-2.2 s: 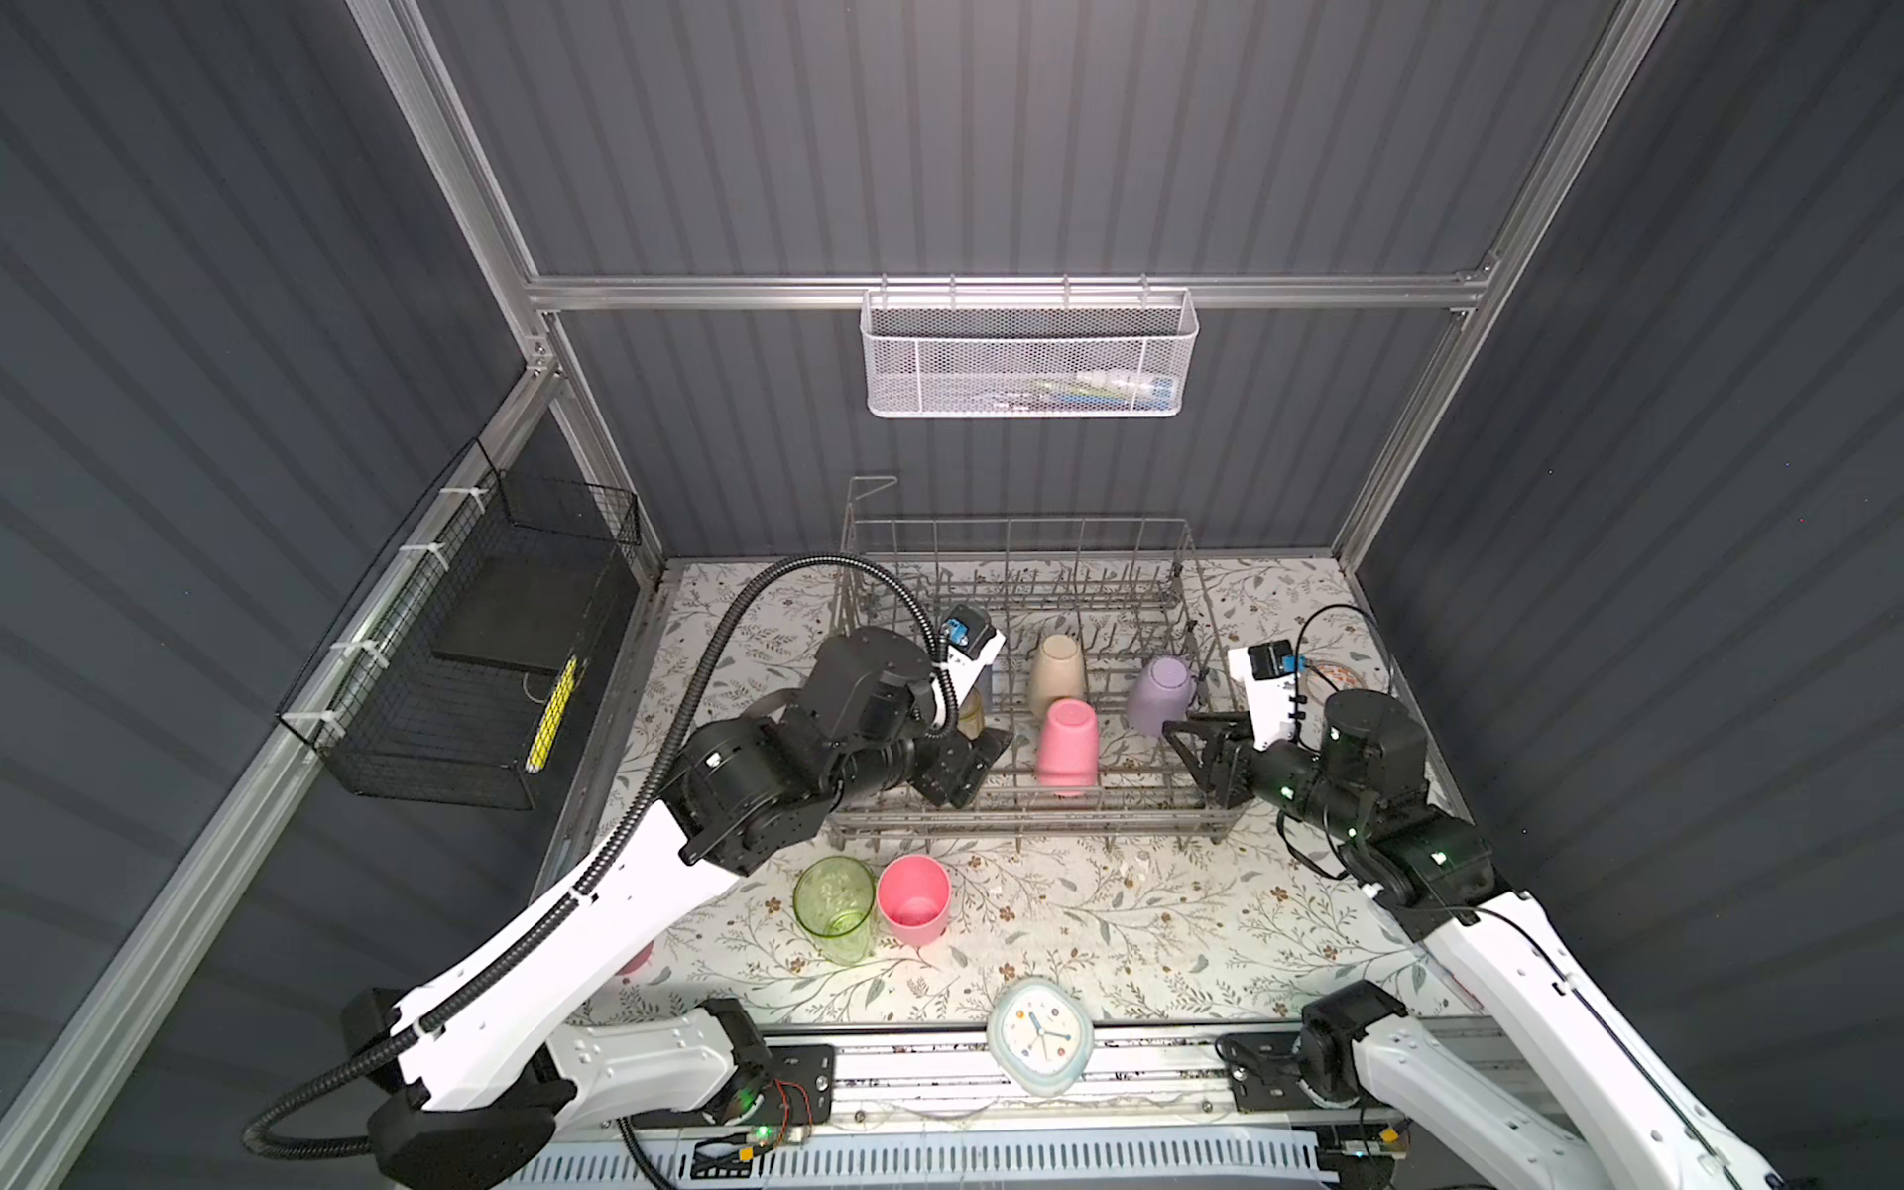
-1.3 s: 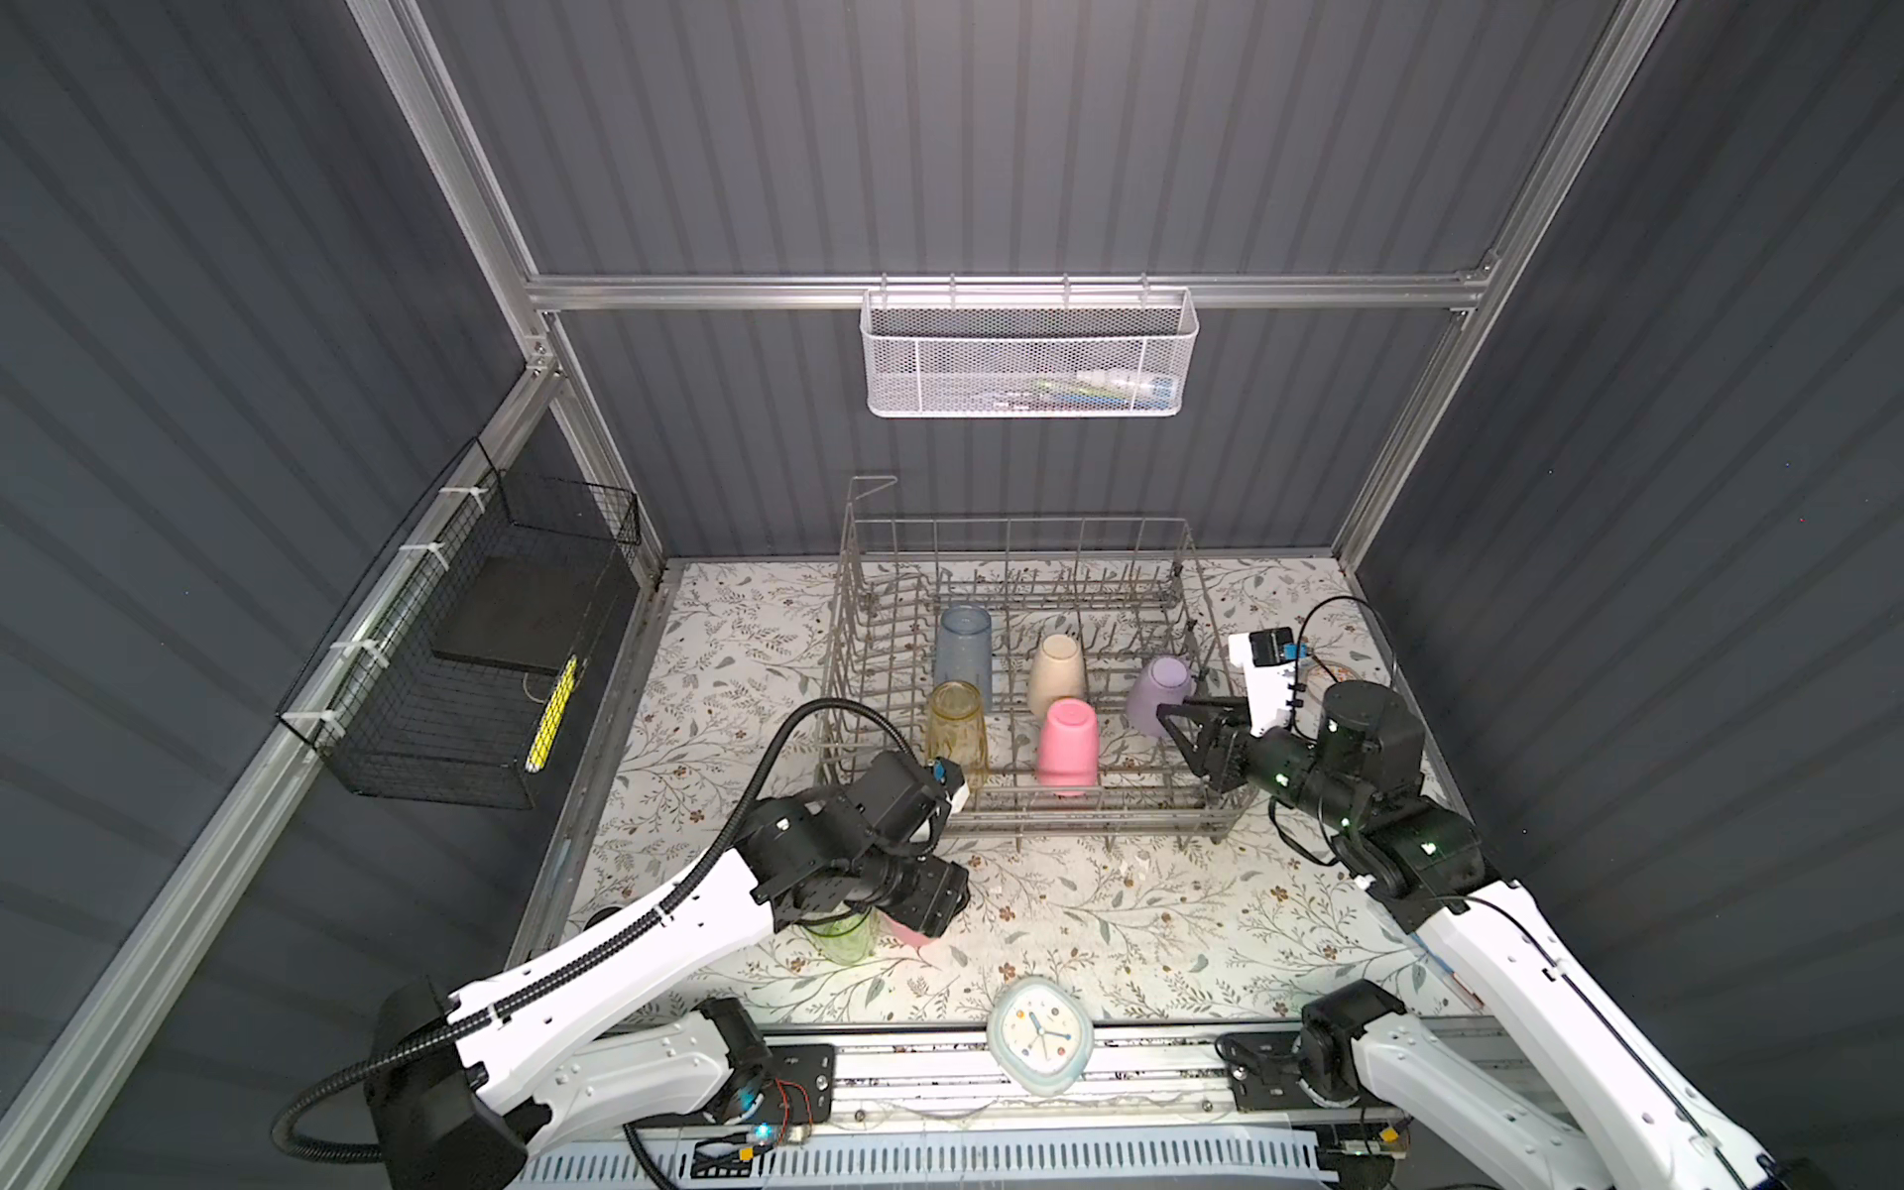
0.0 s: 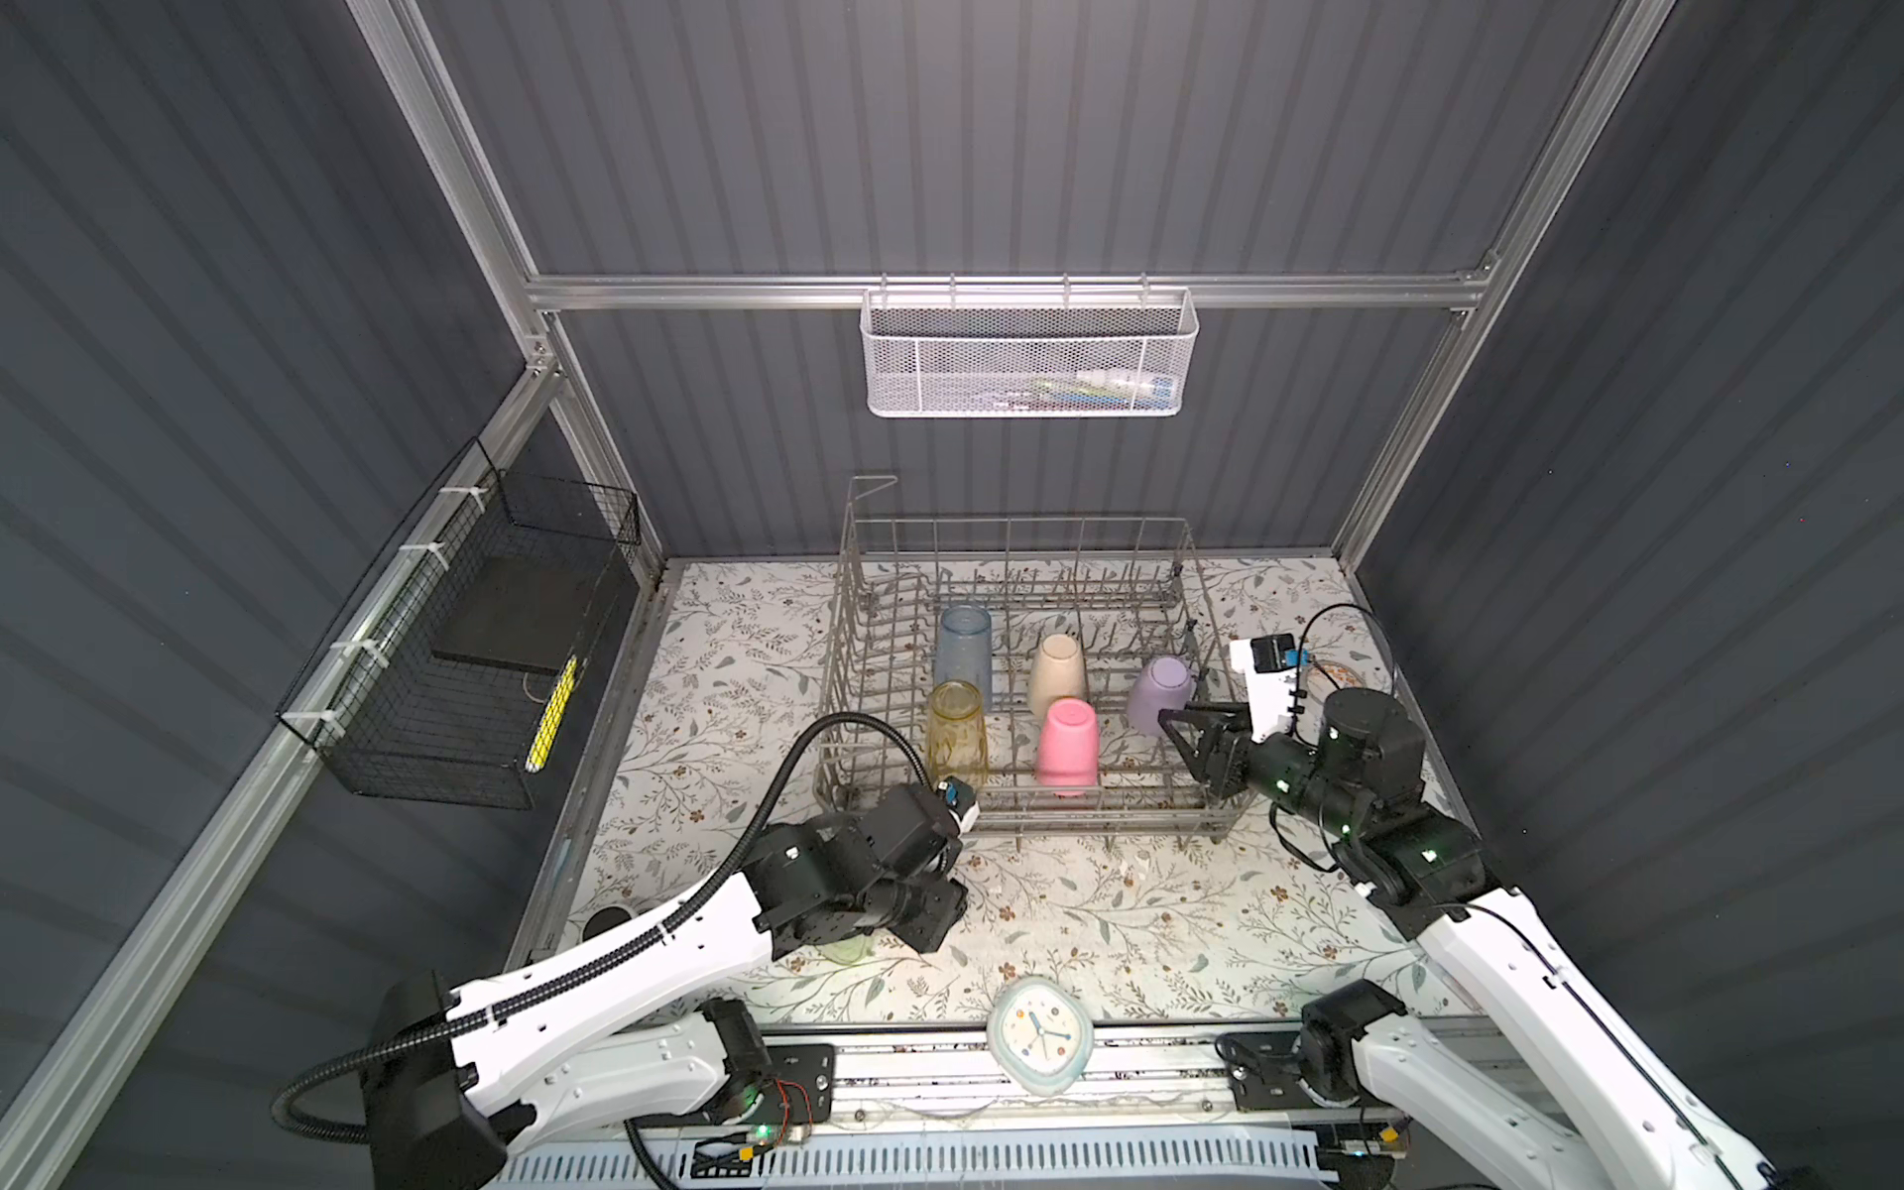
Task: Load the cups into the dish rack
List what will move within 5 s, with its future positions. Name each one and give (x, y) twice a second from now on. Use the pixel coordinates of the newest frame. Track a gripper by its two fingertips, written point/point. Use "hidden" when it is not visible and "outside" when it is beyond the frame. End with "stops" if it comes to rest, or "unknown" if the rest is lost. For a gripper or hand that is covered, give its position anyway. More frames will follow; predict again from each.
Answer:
pink plastic cup: hidden hidden hidden hidden hidden hidden hidden (961, 848) (1023, 783) (1057, 740) (1083, 701)
robot's left gripper: (929, 883)/(964, 910) (951, 895)/(984, 930) (941, 883)/(974, 916) (944, 892)/(972, 917) (947, 905)/(961, 916) (962, 915)/(963, 916) (974, 888)/(975, 889) (973, 839)/(975, 840) (1041, 762)/(1043, 763) (1050, 680)/(1051, 681) (1078, 657)/(1079, 657)
robot's right gripper: (1161, 714)/(1184, 707) (1163, 718)/(1186, 710) (1163, 725)/(1186, 718) (1164, 728)/(1188, 720) (1166, 727)/(1190, 720) (1167, 727)/(1191, 720) (1168, 727)/(1191, 720) (1156, 728)/(1177, 720) (1148, 715)/(1163, 706) (1164, 698)/(1174, 691) (1174, 664)/(1165, 670)

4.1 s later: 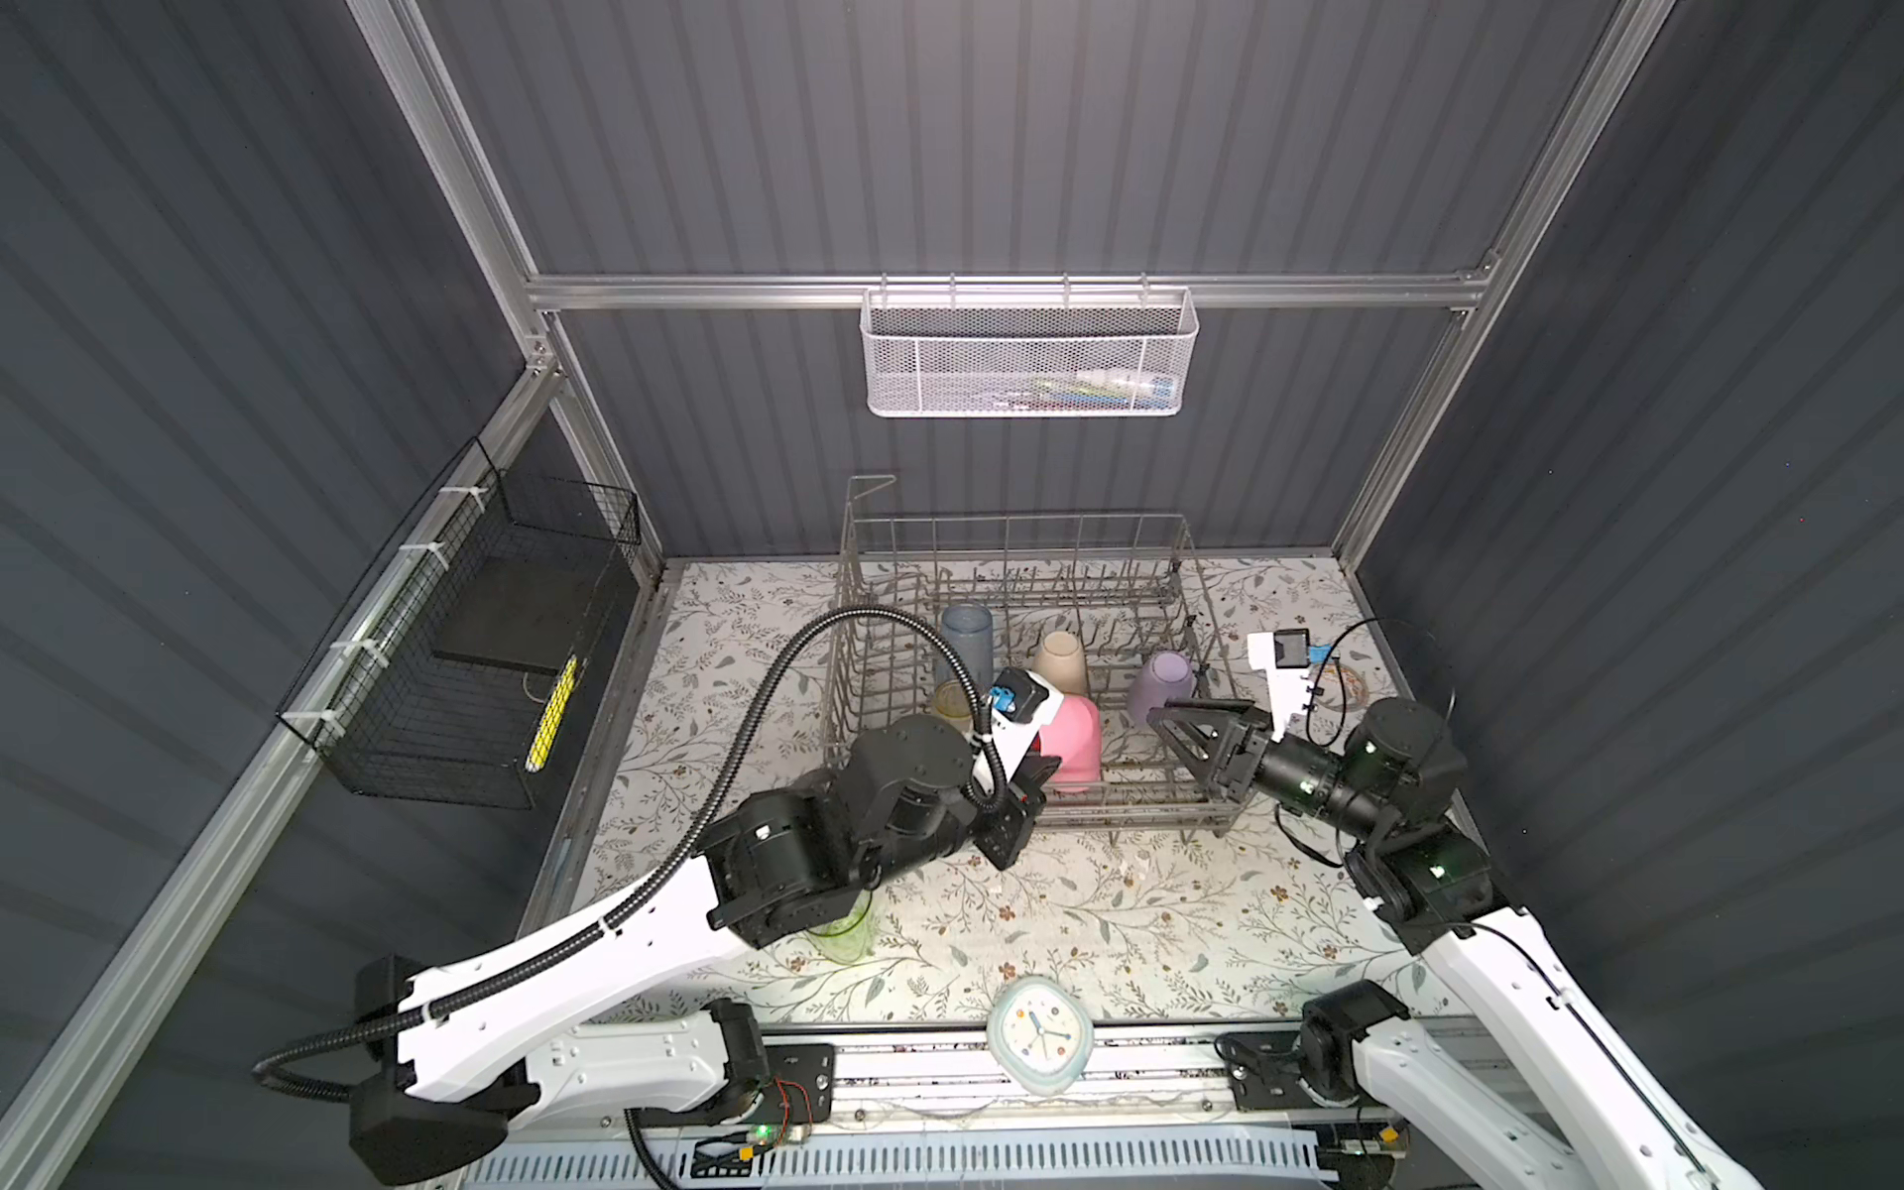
pink plastic cup: (1035, 771) (1062, 732) (1089, 693) (1116, 654) (1117, 658) (1118, 661) (1130, 675) (1160, 705) (1190, 735) stops
robot's left gripper: (1054, 756)/(1056, 757) (1050, 663)/(1052, 663) (1084, 659)/(1085, 659) (1097, 662)/(1097, 663) (1101, 669)/(1101, 670) (1102, 675)/(1102, 676) (1096, 675)/(1101, 685) (1060, 674)/(1070, 692) (1047, 685)/(1059, 703) stops
robot's right gripper: (1151, 713)/(1165, 704) (1171, 689)/(1178, 685) (1175, 661)/(1163, 667) (1166, 669)/(1150, 675) (1142, 670)/(1129, 676) (1129, 670)/(1117, 676) (1132, 669)/(1119, 674) (1166, 664)/(1176, 662) (1188, 728)/(1234, 730) stops

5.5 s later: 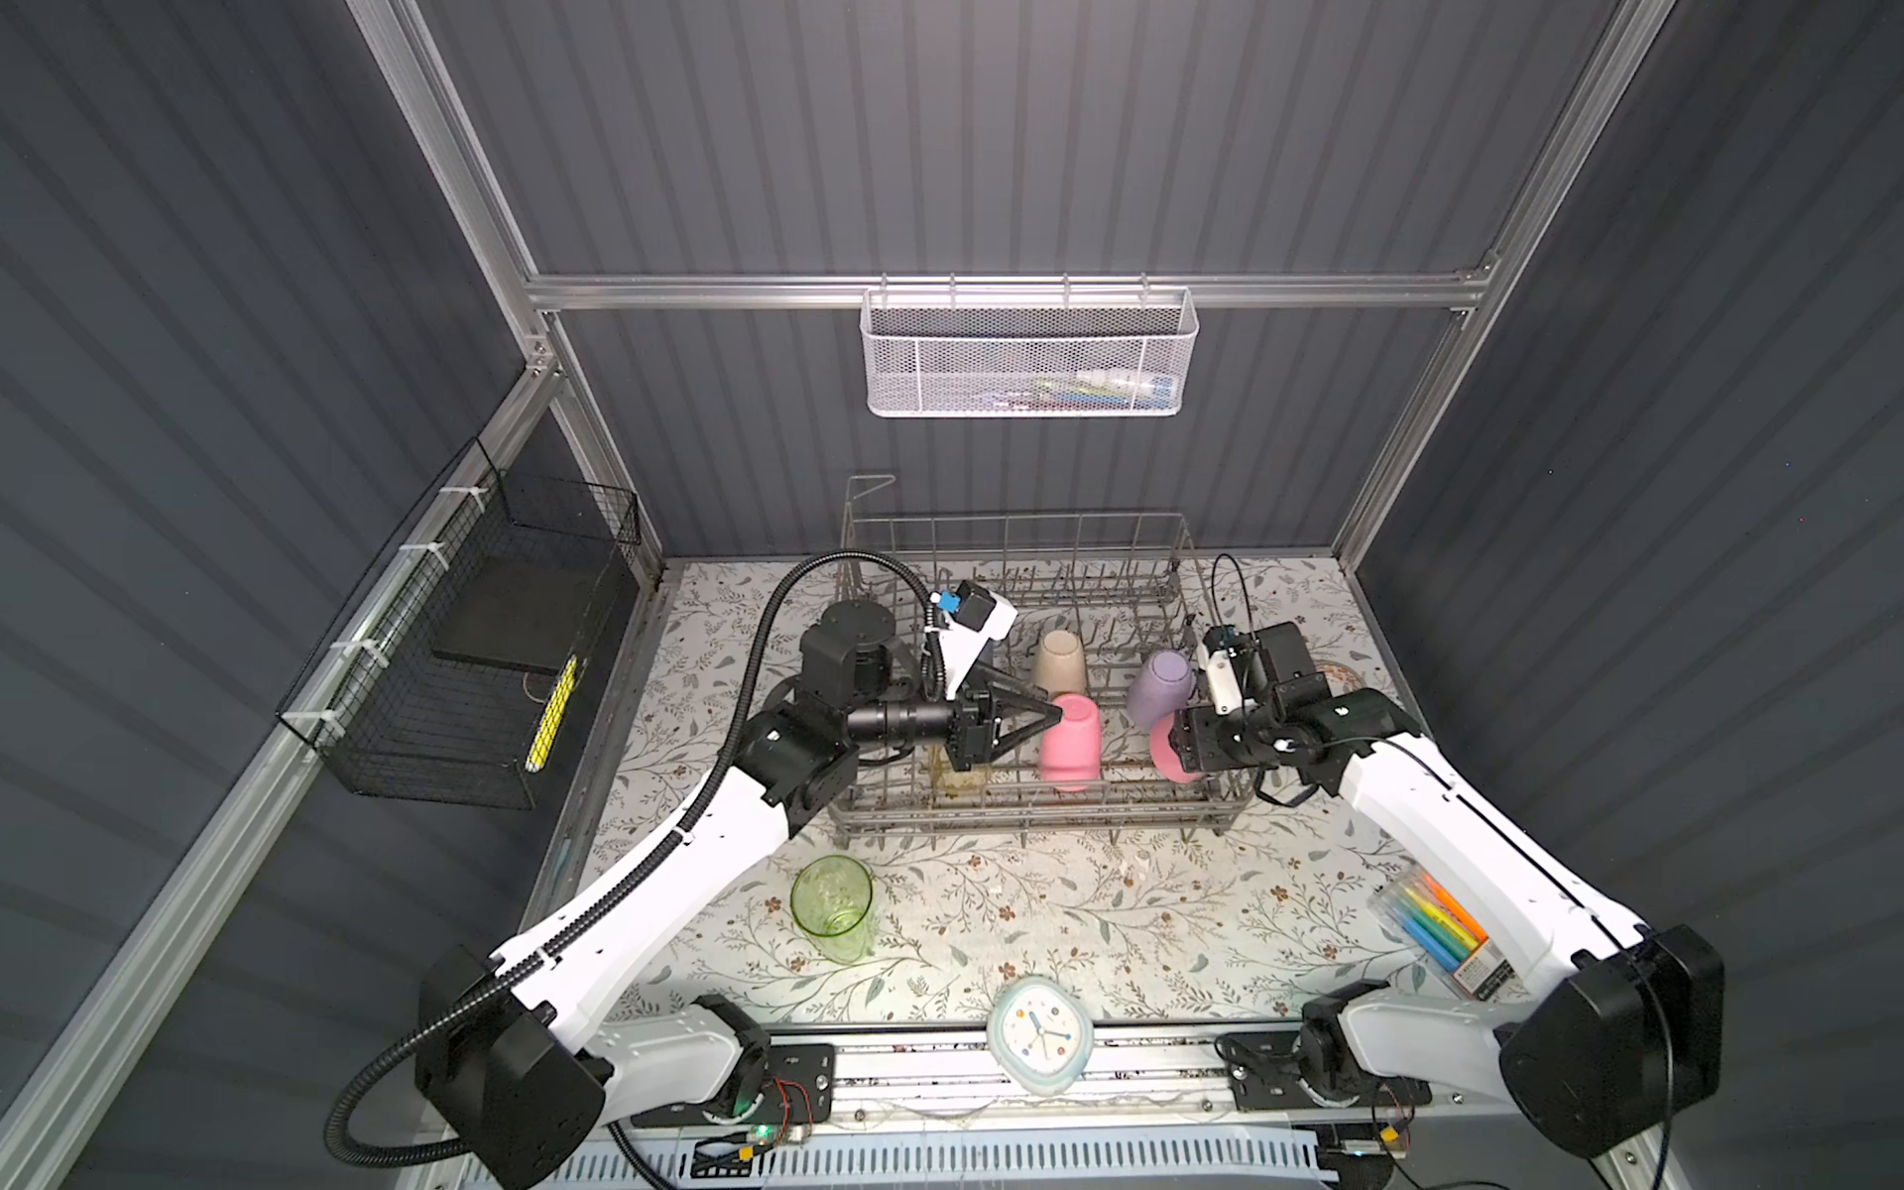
robot's left gripper: (1048, 696)/(1059, 712) (1046, 702)/(1058, 718) (1045, 706)/(1057, 722) (1044, 710)/(1056, 726) (1044, 710)/(1055, 726) (1025, 703)/(1040, 719) (948, 668)/(969, 680) (865, 651)/(893, 657) (809, 655)/(842, 656) (764, 663)/(799, 660) (717, 671)/(756, 663)
robot's right gripper: (1176, 739)/(1227, 733) (1165, 741)/(1216, 734) (1156, 750)/(1206, 741) (1148, 751)/(1207, 741) (1156, 727)/(1220, 719) (1160, 697)/(1222, 684) (1056, 769)/(1094, 724) (946, 867)/(964, 816) (869, 906)/(881, 862) (857, 892)/(870, 865) (856, 890)/(868, 867)

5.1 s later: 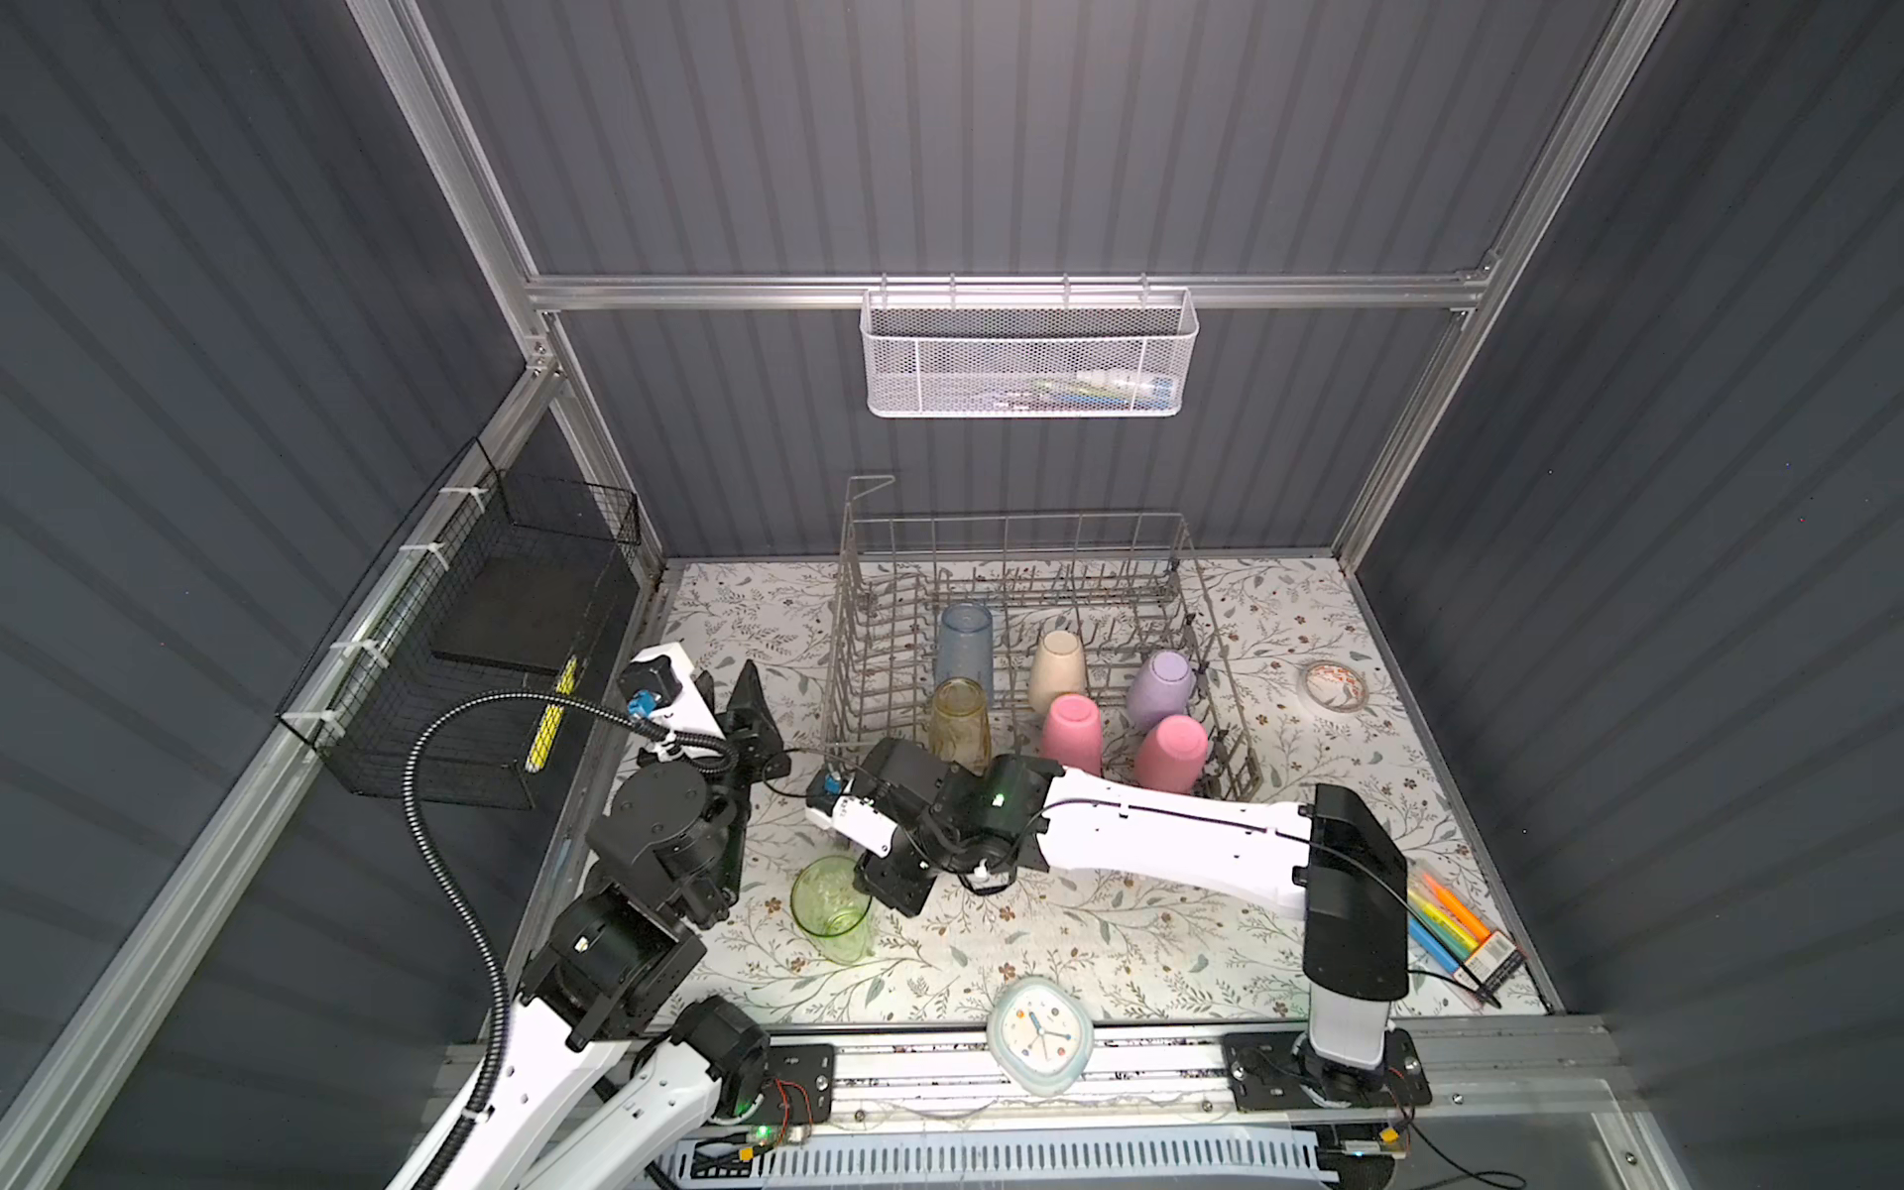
green translucent cup: (836, 907) (839, 908) (846, 911) (859, 910) (879, 866) (911, 824) (963, 761) (1021, 719) (1043, 710) (1066, 700) (1075, 691)
robot's left gripper: (715, 673)/(754, 665) (701, 680)/(740, 670) (697, 681)/(736, 671) (697, 682)/(738, 672) (693, 682)/(742, 669) (701, 678)/(756, 665) (777, 660)/(846, 659) (888, 640)/(950, 664) (965, 626)/(1001, 657) (995, 631)/(1009, 659) (1005, 649)/(1011, 684)
robot's right gripper: (858, 890)/(869, 868) (854, 889)/(865, 869) (862, 883)/(868, 873) (872, 871)/(874, 869) (899, 831)/(901, 829) (947, 786)/(949, 784) (1020, 726)/(1021, 725) (1087, 695)/(1088, 695) (1120, 690)/(1120, 690) stops

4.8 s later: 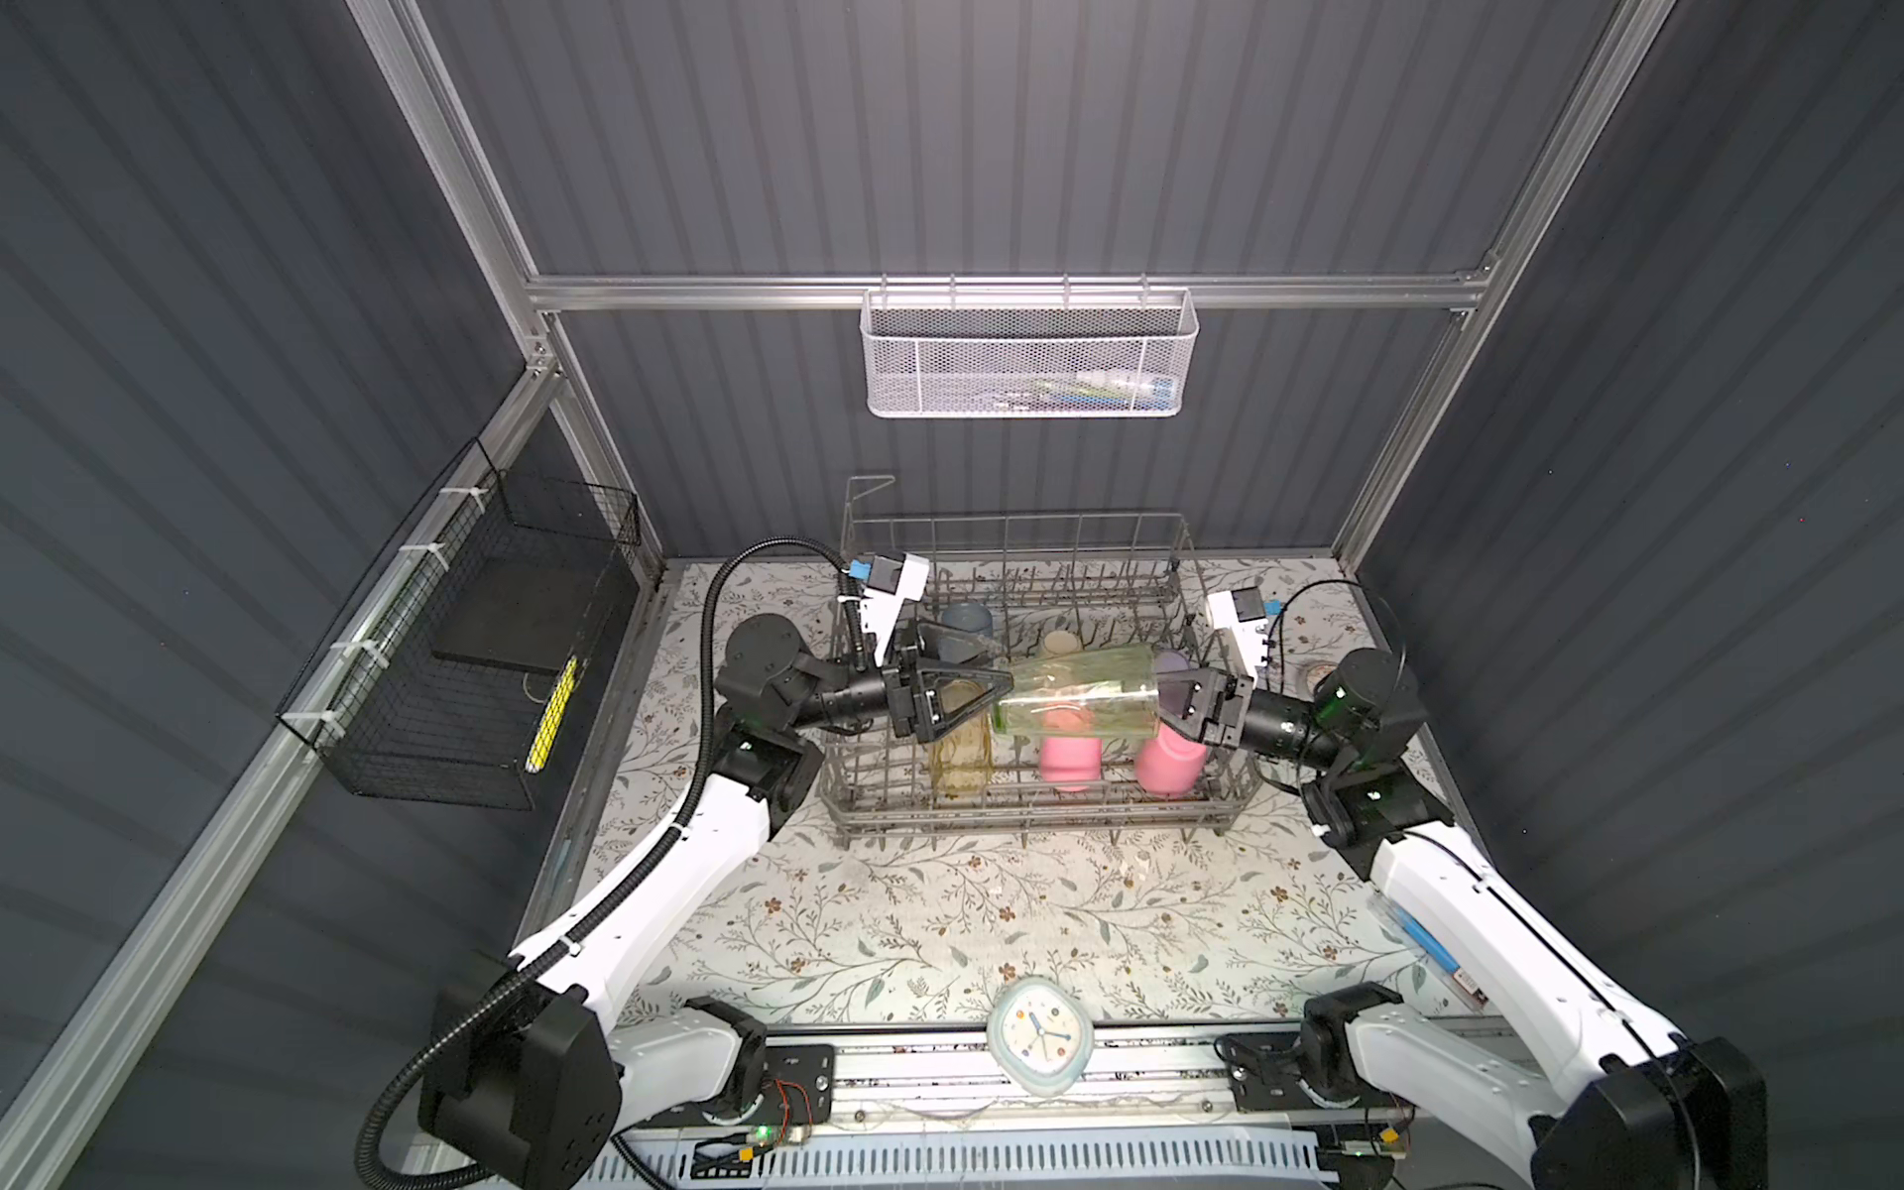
green translucent cup: (1077, 693) (1071, 687) (1065, 684) (1056, 687) (1056, 683) (1056, 682) (1056, 683) (1055, 684) (1031, 661) (982, 622) (925, 624)
robot's left gripper: (1003, 645)/(1011, 679) (1023, 661)/(1029, 696) (1043, 679)/(1049, 717) (1042, 680)/(1050, 715) (1041, 679)/(1049, 710) (1041, 674)/(1050, 709) (1040, 670)/(1049, 702) (1034, 676)/(1045, 707) (1001, 648)/(1026, 679) (929, 617)/(979, 639) (869, 617)/(925, 628)
robot's right gripper: (1125, 685)/(1125, 685) (1115, 678)/(1115, 678) (1108, 676)/(1108, 676) (1098, 677)/(1097, 677) (1099, 673)/(1099, 673) (1097, 674)/(1097, 674) (1098, 671)/(1097, 672) (1126, 664)/(1123, 665) (1200, 662)/(1204, 665) (1224, 686)/(1242, 691) (1225, 693)/(1246, 697)

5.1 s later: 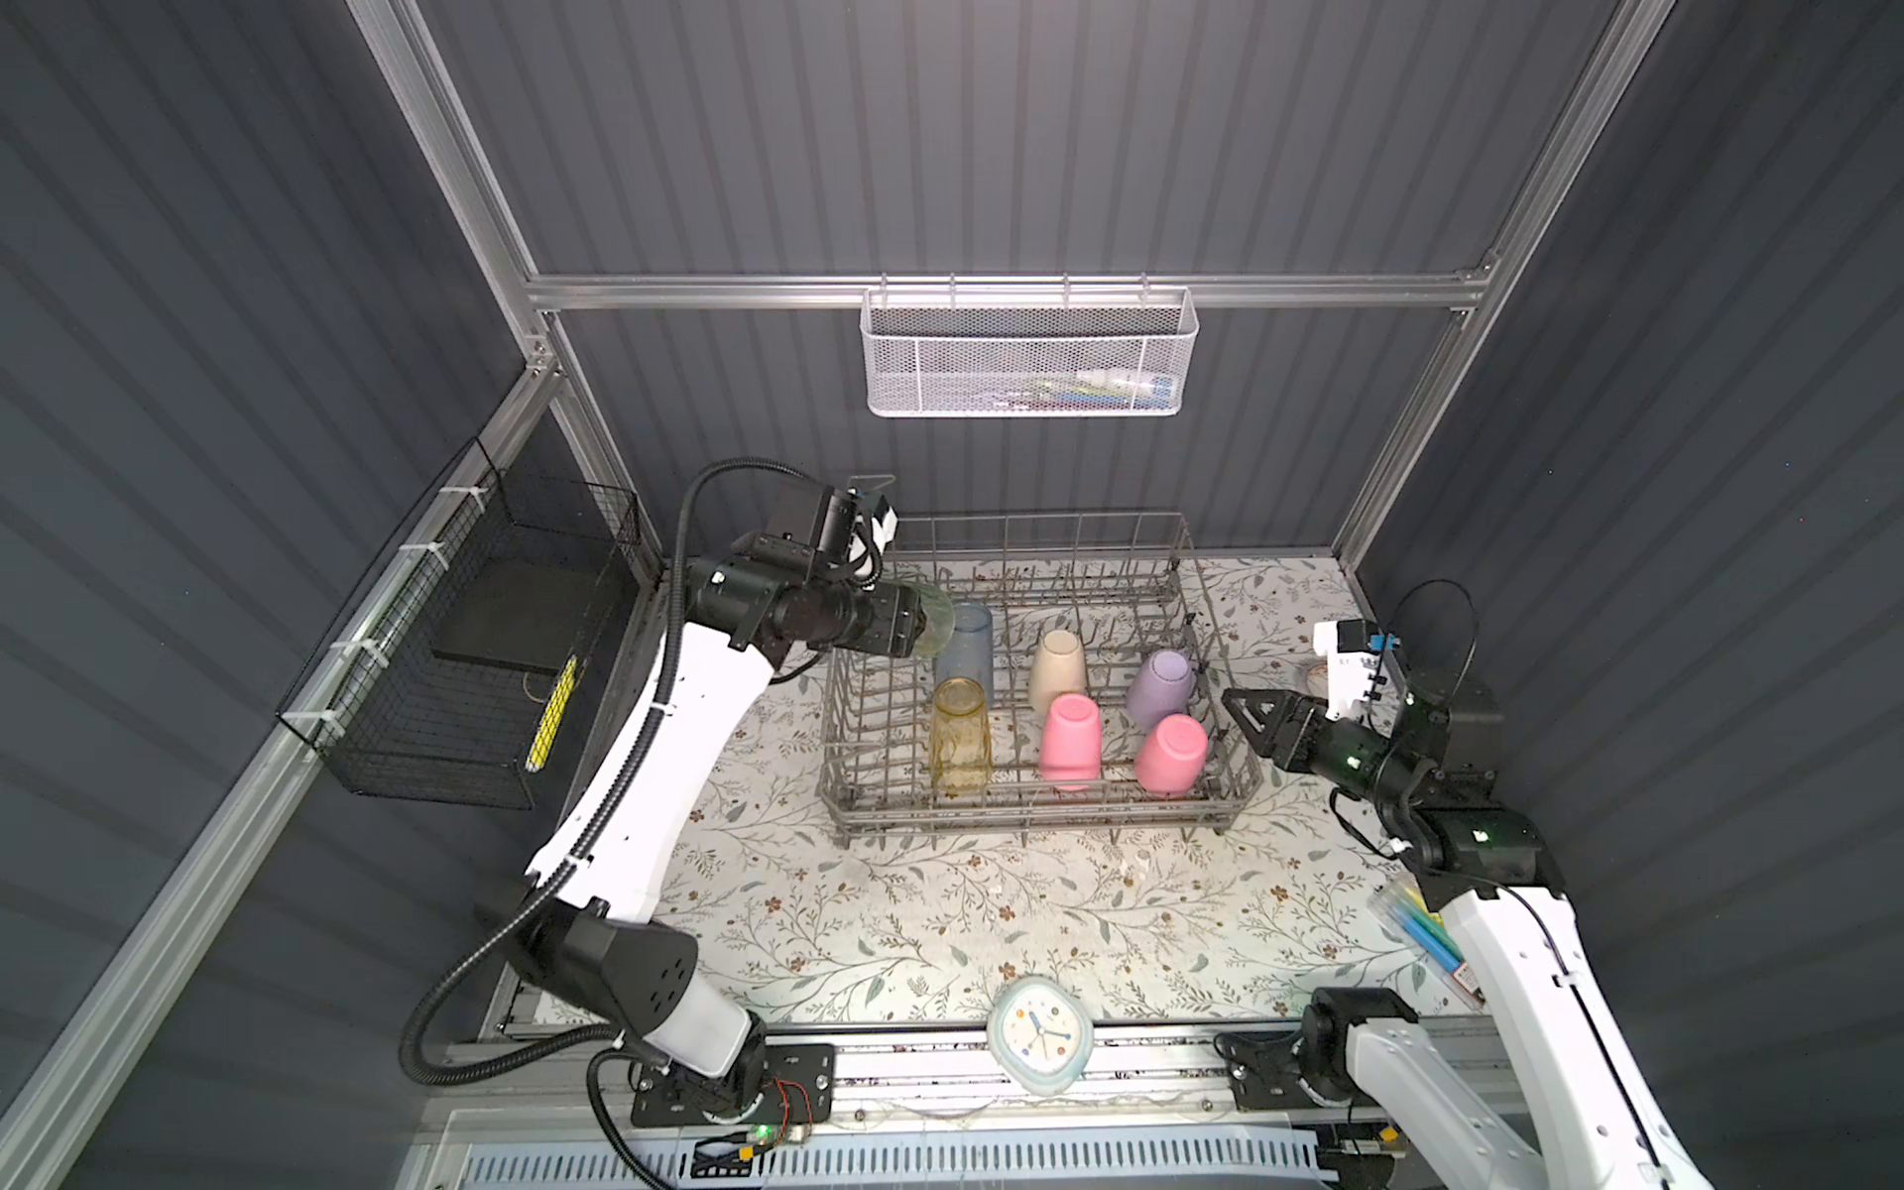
green translucent cup: (913, 625) (904, 646) (898, 654) stops
robot's left gripper: (862, 613)/(918, 623) (861, 635)/(915, 644) (861, 641)/(914, 651) (867, 647)/(918, 658) stops

